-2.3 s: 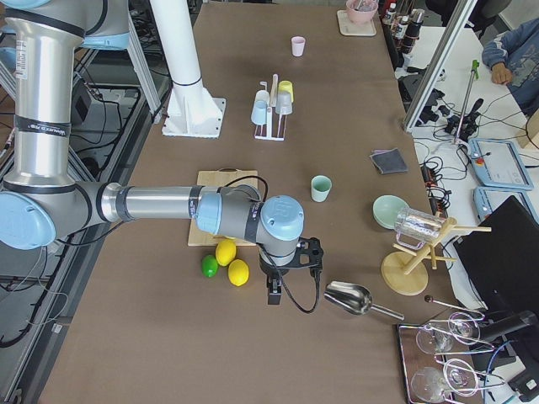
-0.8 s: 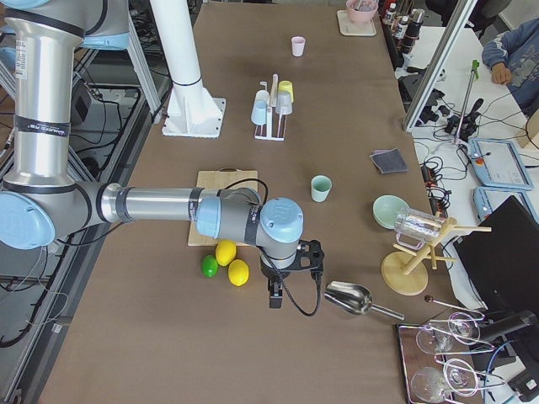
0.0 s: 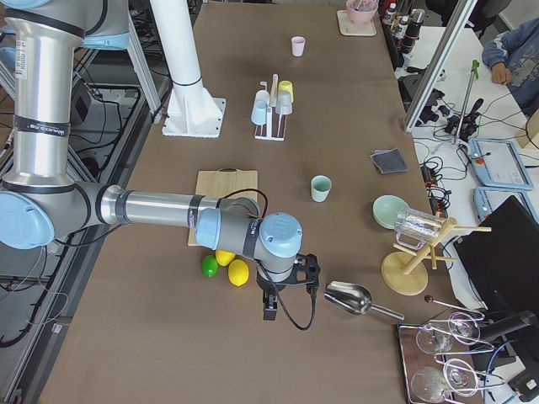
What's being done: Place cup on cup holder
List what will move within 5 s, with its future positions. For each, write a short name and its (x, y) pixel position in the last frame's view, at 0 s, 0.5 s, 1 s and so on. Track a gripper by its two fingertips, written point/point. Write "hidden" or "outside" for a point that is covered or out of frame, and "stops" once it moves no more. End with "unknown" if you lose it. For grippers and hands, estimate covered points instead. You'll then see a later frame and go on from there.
robot's left gripper: outside outside outside outside outside outside/(309, 1) outside/(318, 8) (326, 1)/(322, 10) (328, 11)/(324, 19) (321, 21)/(316, 28) (309, 33)/(303, 41)
robot's right gripper: (269, 280)/(268, 312) (269, 282)/(268, 314) (278, 273)/(280, 304) (282, 248)/(288, 277) (283, 236)/(290, 263) (293, 198)/(305, 219) (304, 168)/(317, 184) (321, 154)/(337, 168) (329, 151)/(348, 162) (319, 158)/(338, 166) (311, 167)/(332, 173)

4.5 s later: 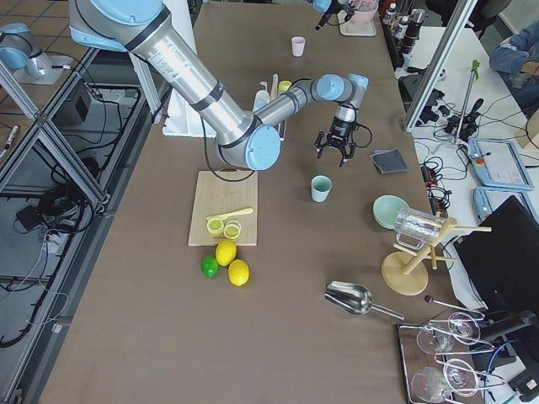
mint green cup: (320, 189) (320, 189) (320, 189) (320, 189) (320, 189) (319, 190) (320, 191) (320, 192) (319, 196) (317, 202) (318, 206)
robot's left gripper: (320, 23)/(314, 30) (308, 34)/(302, 41) (305, 36)/(298, 42) (305, 38)/(298, 44) (306, 38)/(300, 45) (305, 40)/(300, 47) (303, 44)/(298, 51) (301, 46)/(296, 53) stops
robot's right gripper: (318, 159)/(338, 167) (311, 167)/(331, 173) (311, 171)/(332, 176) (307, 177)/(329, 181) (304, 184)/(326, 187) (304, 190)/(326, 194) (305, 194)/(326, 197) (306, 197)/(328, 201) (306, 199)/(328, 203) (305, 202)/(327, 205) (309, 205)/(325, 207)

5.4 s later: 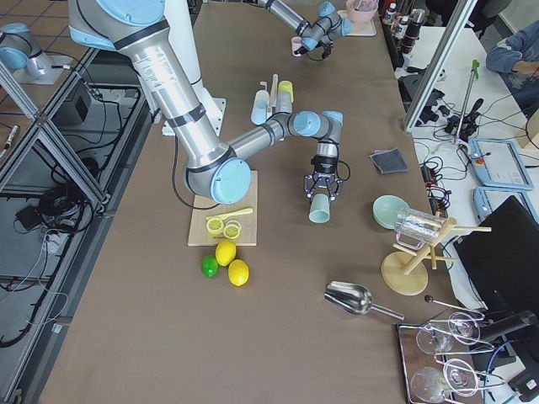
mint green cup: (319, 209) (323, 208) (323, 204) (320, 199) (318, 193) (318, 185) (319, 177) (317, 158) (314, 141) hidden hidden
pink cup: (298, 46) (298, 43) (300, 36) (303, 26) (307, 18) (312, 18) (318, 18) (310, 20) (296, 27) (281, 42) (267, 57)
robot's left gripper: (299, 46)/(294, 53) (297, 45)/(293, 50) (300, 33)/(296, 38) (306, 22)/(301, 27) (313, 19)/(306, 25) (330, 21)/(321, 26) (330, 20)/(321, 24) (316, 20)/(307, 20) (304, 30)/(293, 28) (287, 46)/(275, 46) (275, 57)/(263, 59)
robot's right gripper: (311, 204)/(327, 206) (314, 204)/(331, 206) (314, 197)/(332, 200) (308, 190)/(326, 193) (308, 189)/(327, 191) (311, 184)/(328, 184) (311, 171)/(328, 173) (312, 150)/(328, 153) (305, 122)/(322, 124) (303, 97)/(320, 98) (291, 76)/(307, 78)

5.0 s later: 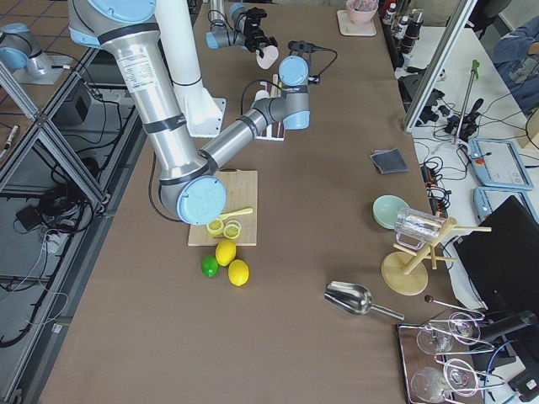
mint green cup: hidden hidden hidden hidden (286, 102) (286, 105) (286, 111) (286, 115) stops
pink cup: (267, 56) (266, 64) (266, 68) (265, 71) (264, 75) (263, 77) (261, 78) (260, 80) (261, 85) (262, 89) hidden
robot's left gripper: (276, 56)/(264, 58) (276, 64)/(263, 67) (278, 66)/(267, 70) (279, 67)/(267, 71) (277, 71)/(265, 75) (274, 74)/(263, 78) (273, 75)/(262, 79) (272, 76)/(261, 80) (272, 73)/(257, 78) (273, 71)/(256, 76) (288, 63)/(273, 70)
robot's right gripper: (292, 78)/(308, 80) (285, 76)/(300, 79) (283, 82)/(297, 85) (280, 87)/(294, 90) (279, 89)/(294, 91) (280, 91)/(294, 92) (278, 90)/(295, 92) (276, 90)/(296, 92) stops

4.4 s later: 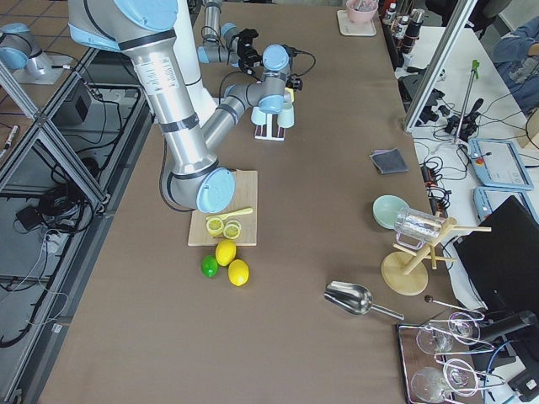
robot's left gripper: (272, 71)/(256, 77) (284, 66)/(268, 73) (311, 52)/(297, 62) (330, 50)/(315, 61) (322, 59)/(309, 67) (313, 53)/(303, 61) (304, 30)/(299, 39) (299, 11)/(297, 20) outside/(292, 7) outside/(290, 2) outside
robot's right gripper: (274, 86)/(294, 89) (271, 84)/(291, 89) (289, 112)/(309, 120) (299, 164)/(317, 179) (306, 236)/(313, 262) (296, 274)/(294, 304) (294, 276)/(292, 306) stops

